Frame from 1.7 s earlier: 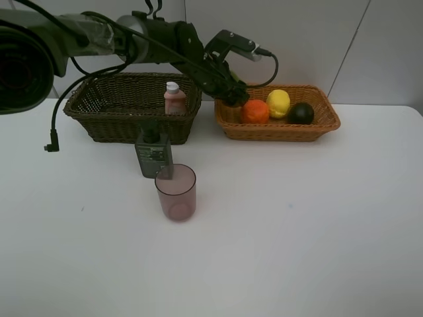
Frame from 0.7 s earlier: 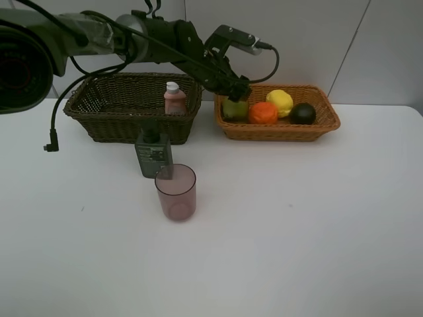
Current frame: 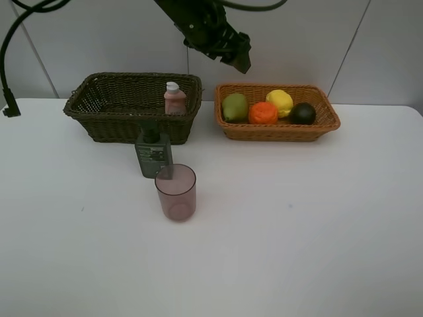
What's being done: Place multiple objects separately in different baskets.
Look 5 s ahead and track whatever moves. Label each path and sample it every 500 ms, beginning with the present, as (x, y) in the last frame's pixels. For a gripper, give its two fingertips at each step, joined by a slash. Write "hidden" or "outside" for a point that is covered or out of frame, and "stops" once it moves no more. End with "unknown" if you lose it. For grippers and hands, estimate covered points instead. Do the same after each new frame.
translucent pink cup: (176, 192) (176, 192) (176, 192) (176, 192) (176, 192) (176, 192) (176, 192) (176, 192) (176, 190) (175, 187) (175, 152)
black robot gripper: (245, 73)/(249, 61) (234, 79)/(241, 70) (217, 94)/(225, 86) (187, 133)/(195, 123) (173, 162)/(178, 152) (173, 173)/(176, 161) (175, 182)/(176, 169) (176, 186)/(175, 174) (175, 184)/(174, 176) (173, 181)/(172, 174) (171, 140)/(170, 134)

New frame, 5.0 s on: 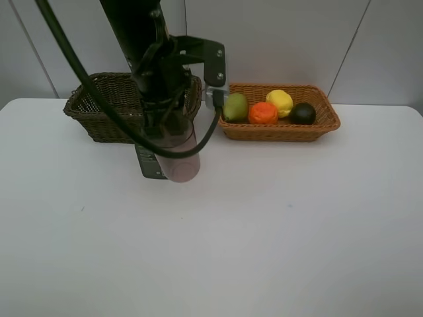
translucent pink cup: (175, 149) (152, 107) (128, 64) (105, 22) (118, 80) (125, 96) (127, 100) (127, 104) (125, 109) (114, 112) (114, 110)
black robot gripper: (171, 137)/(170, 131) (143, 96)/(144, 90) (116, 55)/(117, 50) (88, 15)/(91, 10) (106, 76)/(112, 73) (114, 93)/(119, 90) (117, 98)/(122, 94) (112, 98)/(126, 98) (105, 93)/(127, 96) (83, 48)/(109, 53) (103, 32)/(117, 29)

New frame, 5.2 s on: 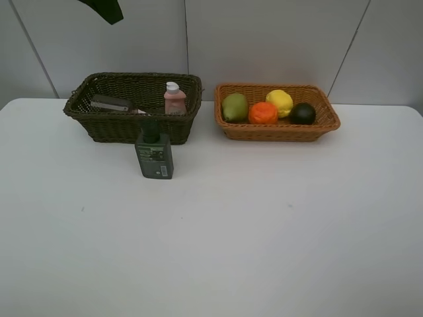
black robot gripper: (112, 24)/(122, 18) (116, 106)/(123, 95) (111, 137)/(120, 119) (124, 139)/(137, 124) (137, 141)/(155, 128) (137, 145)/(155, 135) (131, 146)/(151, 134) (133, 141)/(151, 129) (135, 136)/(152, 124) (137, 132)/(152, 120) (141, 132)/(152, 119)

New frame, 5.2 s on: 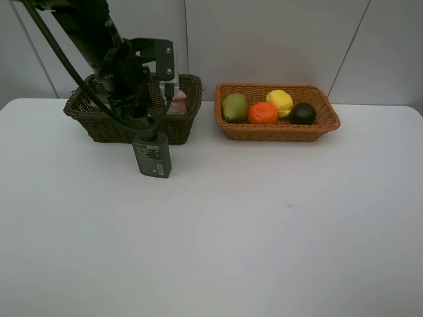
dark green pump bottle: (152, 151) (152, 151) (152, 151) (151, 151) (149, 149) (137, 118) (116, 66) (119, 52) (131, 83) (134, 95) (135, 101)
black robot gripper: (142, 132)/(151, 120) (139, 153)/(152, 136) (142, 164)/(154, 146) (142, 167)/(153, 150) (140, 162)/(150, 147) (127, 130)/(138, 115) (110, 79)/(120, 61) (121, 64)/(129, 50) (138, 95)/(147, 81) (142, 105)/(151, 92) (142, 110)/(153, 96)

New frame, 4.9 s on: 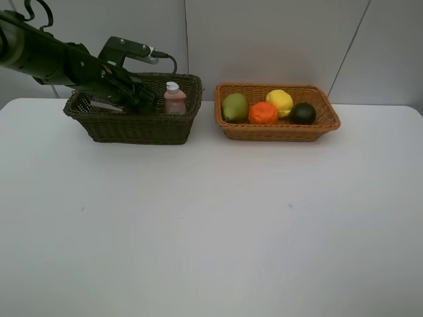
black robot gripper: (143, 109)/(153, 96) (141, 111)/(154, 93) (136, 82)/(144, 67) outside outside outside outside outside outside outside outside

